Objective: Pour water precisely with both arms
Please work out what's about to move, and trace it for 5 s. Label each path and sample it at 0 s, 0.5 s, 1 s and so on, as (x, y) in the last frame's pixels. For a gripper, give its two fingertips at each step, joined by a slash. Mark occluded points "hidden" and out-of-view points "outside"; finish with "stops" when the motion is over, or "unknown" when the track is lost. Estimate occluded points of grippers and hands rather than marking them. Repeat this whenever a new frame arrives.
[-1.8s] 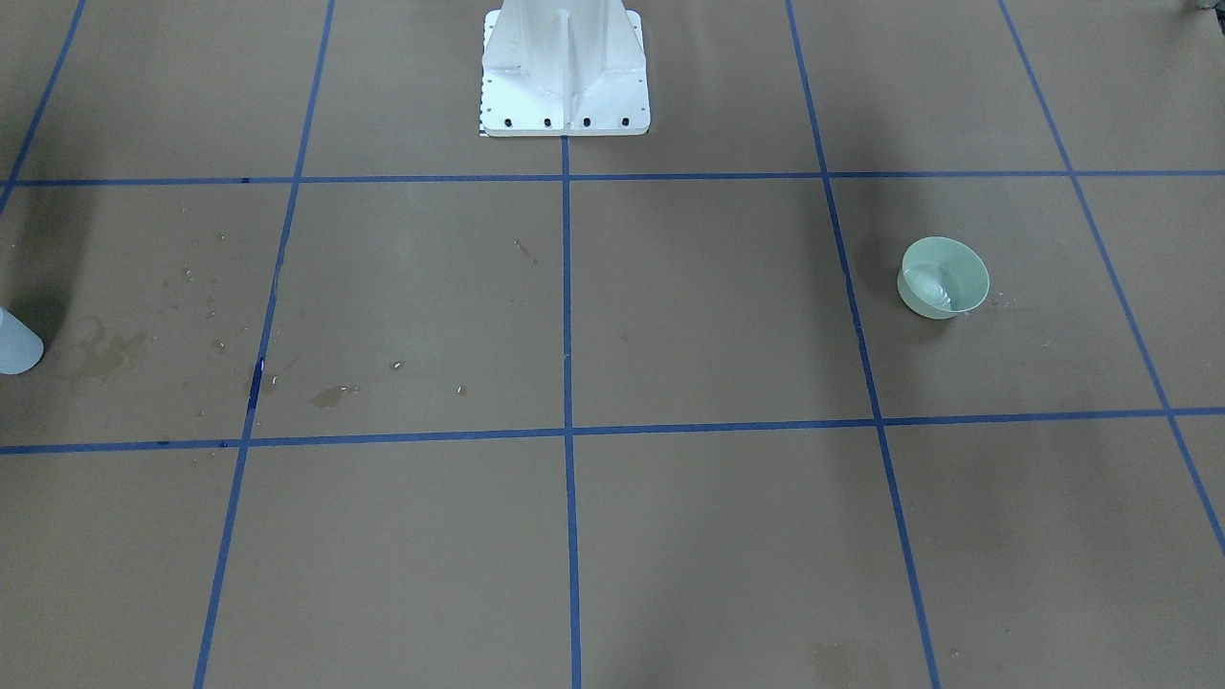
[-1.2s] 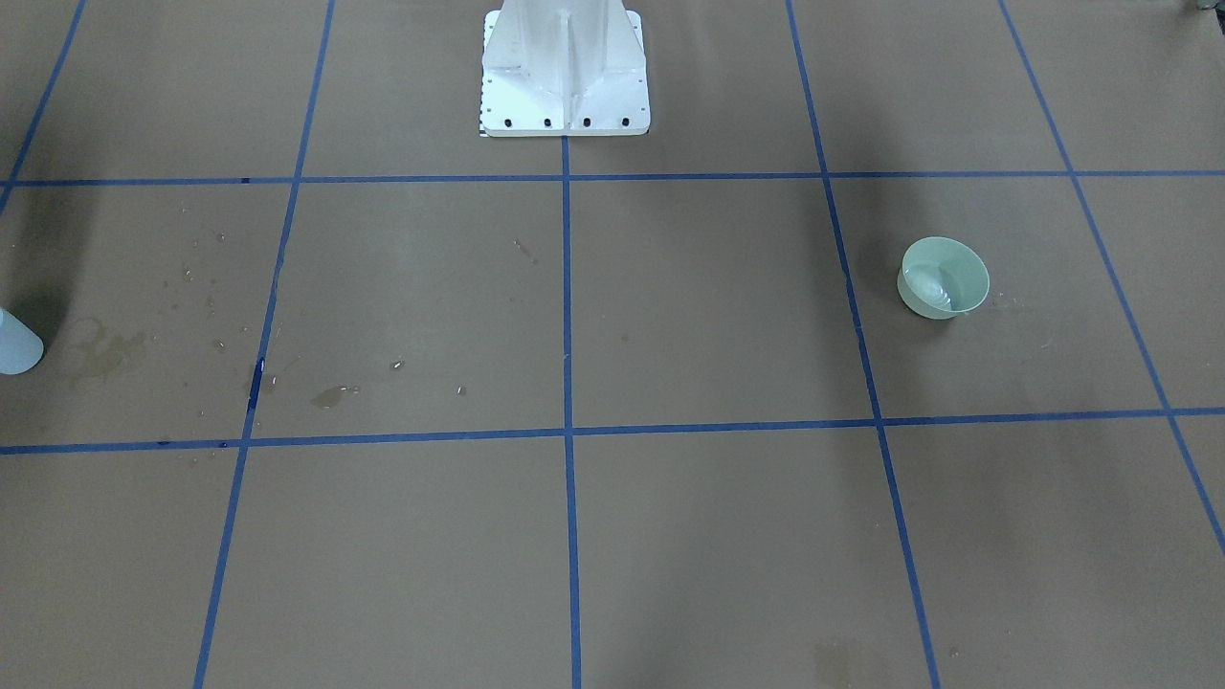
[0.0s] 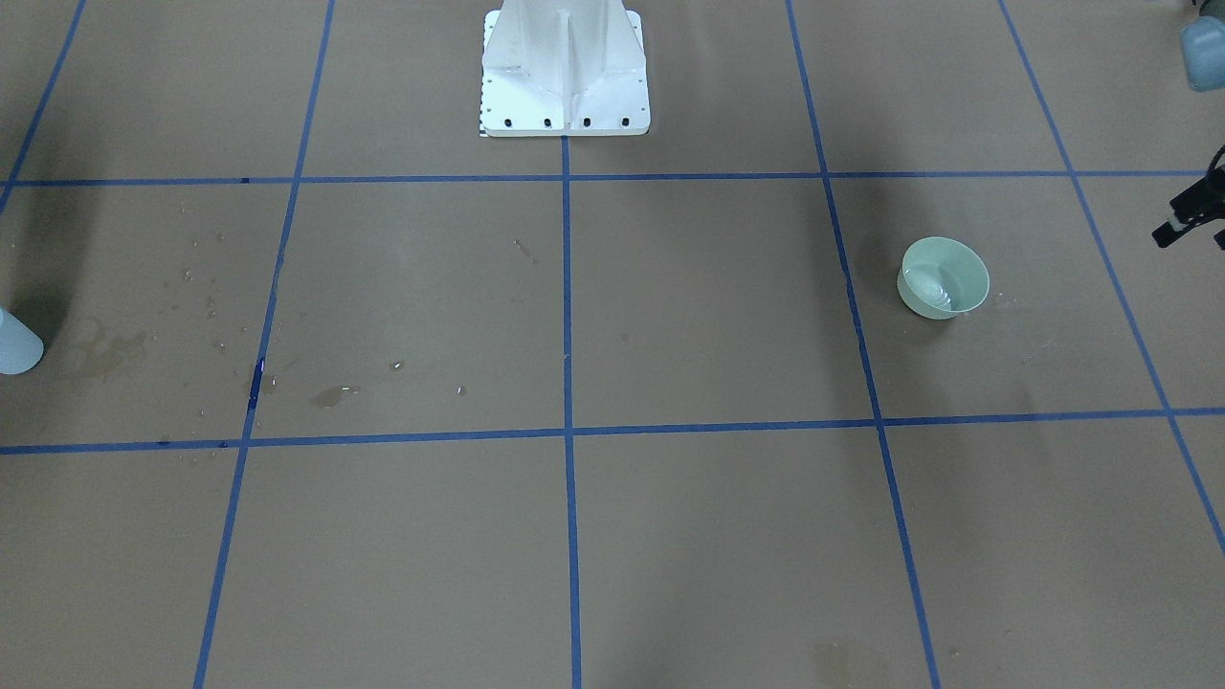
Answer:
pale green bowl: (944, 278) (944, 278) (944, 278) (944, 278) (944, 278) (930, 280) (891, 287) (852, 294) (707, 312) (588, 332) (562, 345)
robot's left gripper: (1213, 246)/(1155, 243) (1099, 260)/(1045, 262) (1030, 263)/(976, 265) (1002, 266)/(949, 267) (986, 275)/(949, 276) (974, 277)/(962, 277) (968, 267)/(967, 267) (933, 282)/(931, 282) (733, 302)/(731, 303) (610, 321)/(608, 322) (597, 329)/(596, 330)

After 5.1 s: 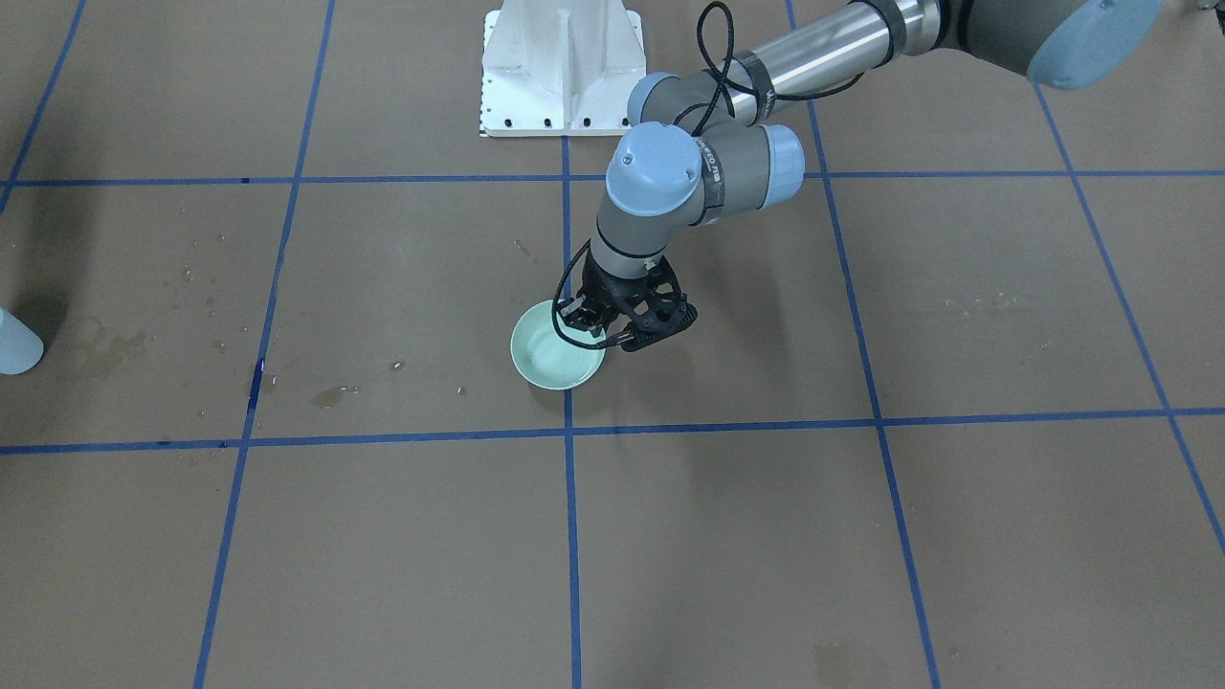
robot's left gripper: (597, 330)/(595, 330) (621, 318)/(572, 335) (714, 294)/(647, 315) (762, 284)/(694, 304) (766, 281)/(698, 302) (773, 283)/(705, 304) (773, 282)/(706, 304) (776, 283)/(709, 304) (812, 281)/(744, 299) (953, 270)/(878, 274) (982, 271)/(906, 274)
robot's right gripper: outside outside outside outside outside outside outside outside (10, 279)/outside (20, 293)/outside (28, 308)/outside

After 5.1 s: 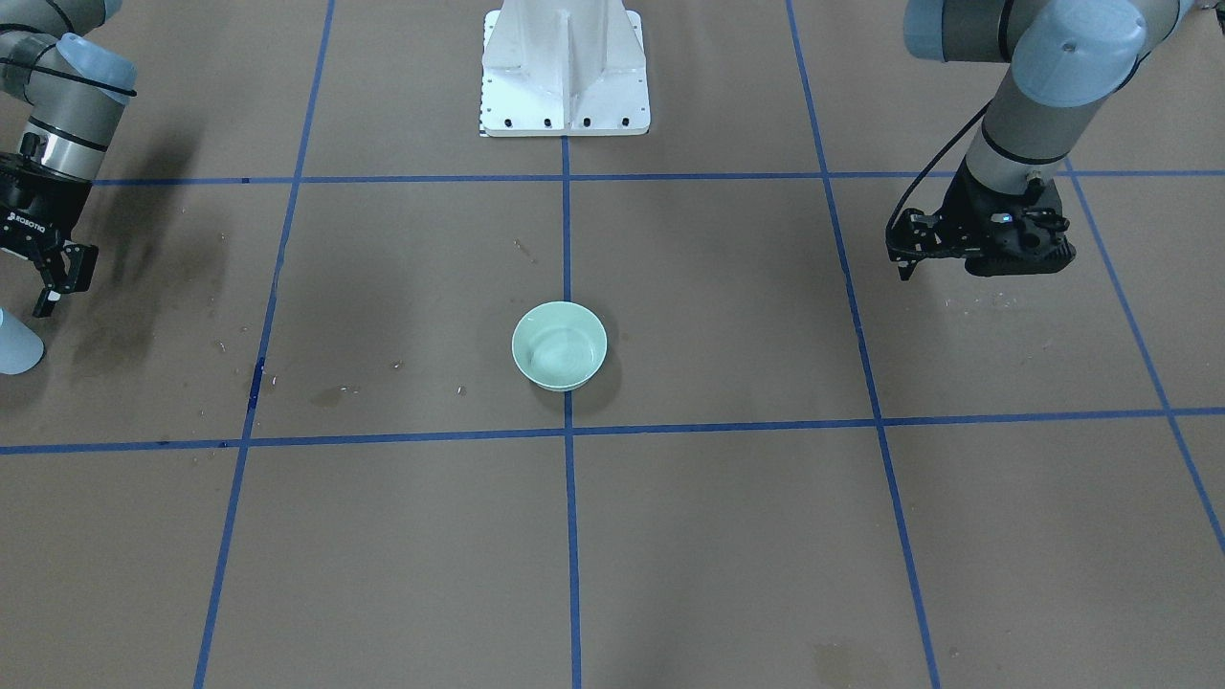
robot's right gripper: (30, 310)/outside (35, 324)/outside (32, 330)/outside (40, 337)/outside (32, 339)/outside (12, 343)/outside (2, 347)/outside outside outside outside (6, 373)/outside

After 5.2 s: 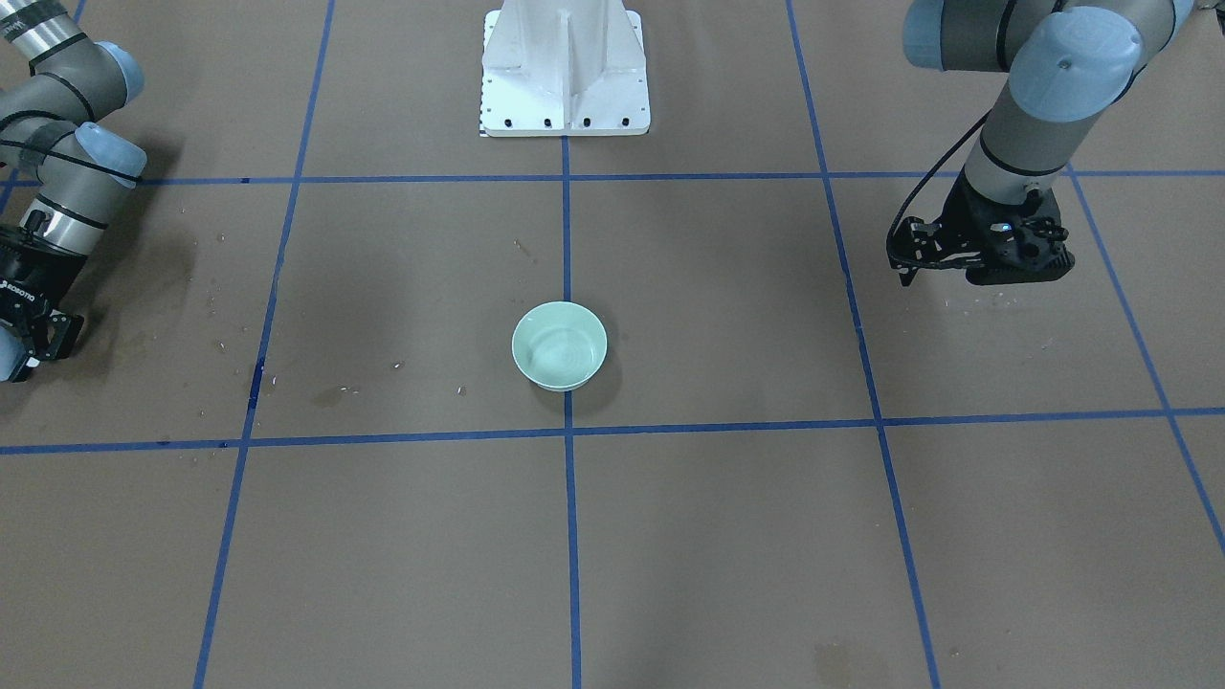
light blue cup: (4, 352) hidden hidden hidden hidden (55, 375) (165, 358) (275, 326) (368, 298) (428, 278) (476, 266)
robot's left gripper: (982, 275)/(907, 280) (982, 275)/(907, 280) (981, 275)/(906, 279) (981, 275)/(906, 279) (980, 274)/(906, 278) (977, 274)/(902, 278) (976, 273)/(901, 277) (975, 273)/(901, 278) (976, 275)/(902, 280) (1000, 272)/(922, 275) (1055, 271)/(972, 270)
robot's right gripper: (4, 373)/outside outside outside outside outside (93, 388)/(27, 392) (221, 365)/(160, 384) (316, 332)/(258, 363) (420, 282)/(376, 322) (467, 250)/(433, 292) (503, 252)/(470, 292)

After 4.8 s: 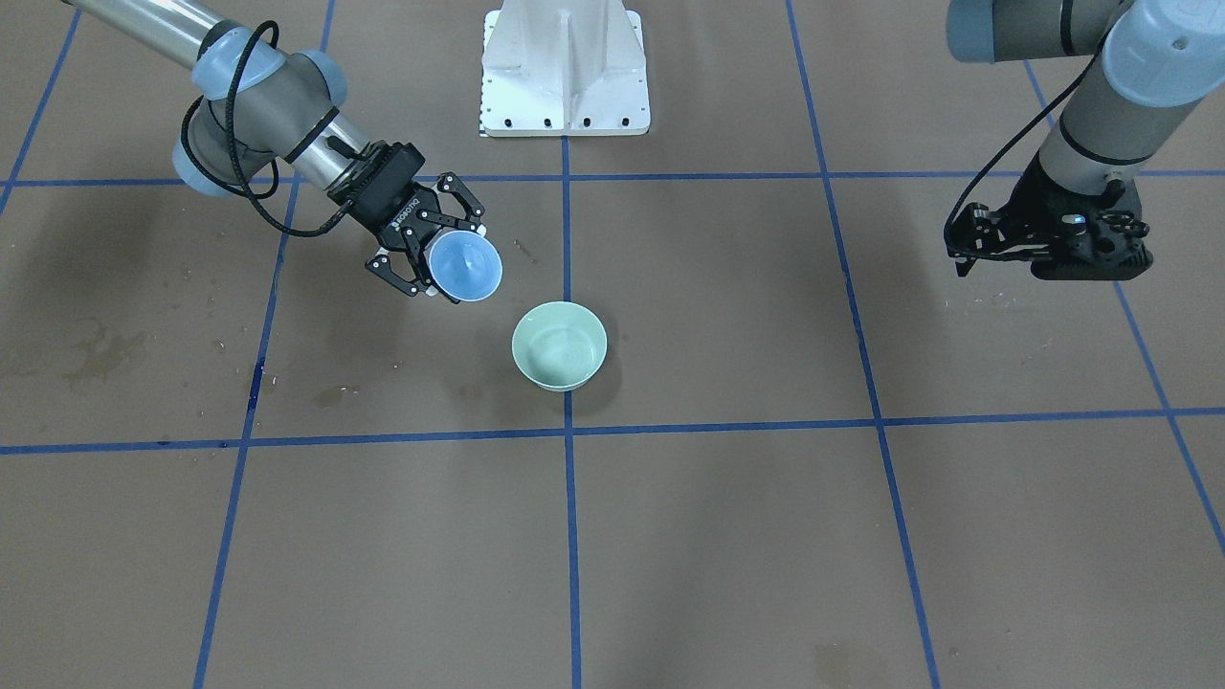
light blue cup: (463, 266) (495, 267) (524, 268) (523, 272) (521, 275) (527, 283) (530, 290) stops
robot's left gripper: (1043, 270)/(961, 270) (1063, 271)/(980, 271) (1066, 271)/(983, 271) stops
robot's right gripper: (487, 250)/(454, 291) (525, 253)/(493, 293) (531, 249)/(499, 287) (524, 245)/(490, 281) (519, 247)/(486, 282) (530, 262)/(498, 297) stops

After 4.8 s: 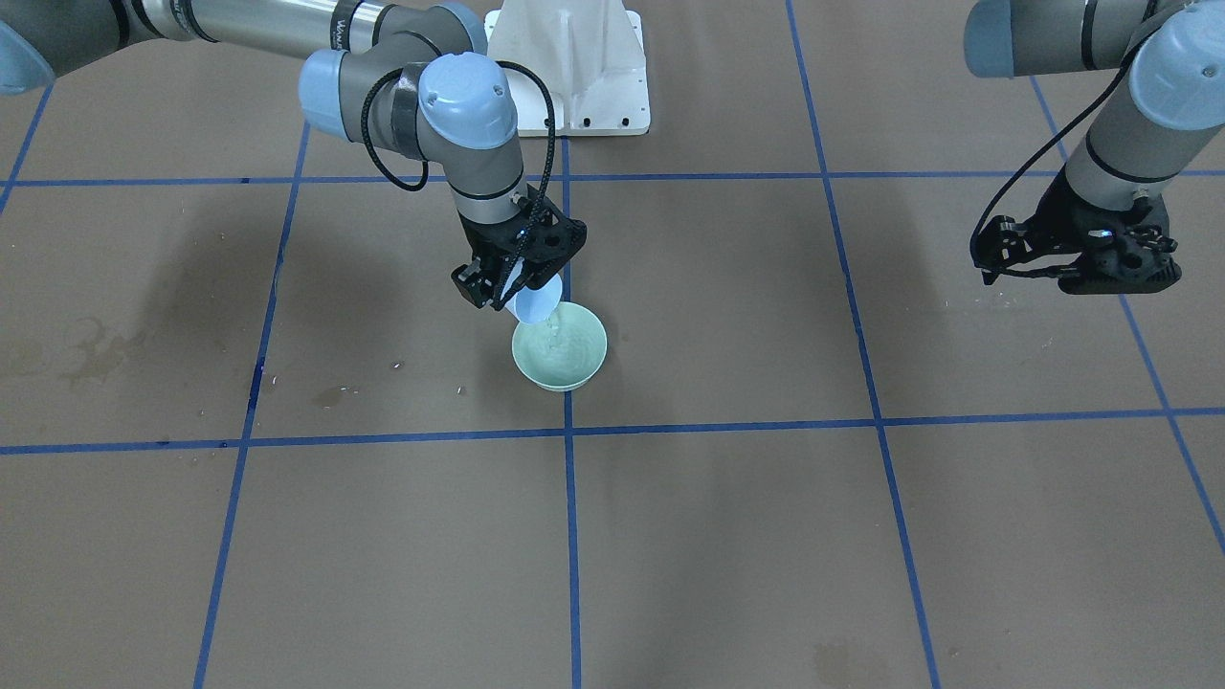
light blue cup: (534, 295) (537, 299) (441, 305) (286, 313) (132, 320) (61, 323) (42, 321) (23, 320) (21, 316) (30, 311) (39, 305)
robot's right gripper: (524, 261)/(491, 294) (530, 267)/(498, 301) (534, 281)/(500, 317) (459, 299)/(413, 330) (236, 325)/(171, 335) (2, 361)/outside outside outside (63, 337)/(13, 313) stops

